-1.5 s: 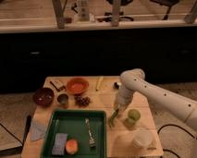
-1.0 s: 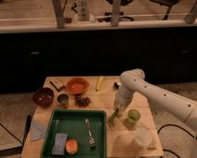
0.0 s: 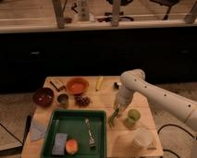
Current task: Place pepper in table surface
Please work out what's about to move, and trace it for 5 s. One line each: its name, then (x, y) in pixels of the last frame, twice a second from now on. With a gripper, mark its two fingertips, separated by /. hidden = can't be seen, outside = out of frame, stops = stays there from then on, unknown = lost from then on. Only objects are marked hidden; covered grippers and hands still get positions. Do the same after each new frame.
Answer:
robot's right gripper: (118, 113)/(116, 111) (118, 111)/(117, 110) (119, 111)/(118, 110) (119, 111)/(118, 110) (120, 112)/(114, 107) (123, 115)/(110, 102) stops

